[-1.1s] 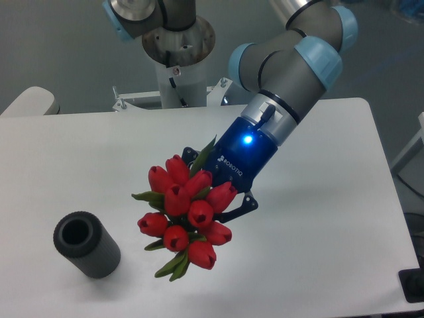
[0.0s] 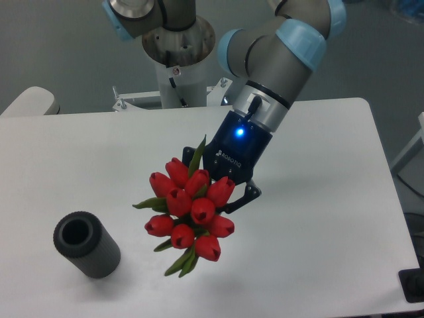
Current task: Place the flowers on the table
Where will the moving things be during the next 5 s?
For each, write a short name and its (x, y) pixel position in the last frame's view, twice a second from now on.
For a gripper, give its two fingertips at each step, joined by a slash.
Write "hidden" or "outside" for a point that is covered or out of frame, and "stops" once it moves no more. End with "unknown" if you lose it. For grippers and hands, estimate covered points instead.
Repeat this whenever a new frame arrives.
red tulip bouquet: (192, 207) (202, 207) (211, 202) (220, 188) (228, 176) (231, 171) (226, 176) (224, 181) stops
gripper: (202, 228)/(185, 216) (221, 220)/(206, 212) (231, 208)/(220, 200) (242, 189)/(233, 181) (241, 176)/(233, 168) (244, 171)/(236, 163) (237, 173)/(230, 165) (240, 182)/(225, 164) (248, 195)/(226, 172) (229, 220)/(199, 198) (208, 245)/(172, 222)

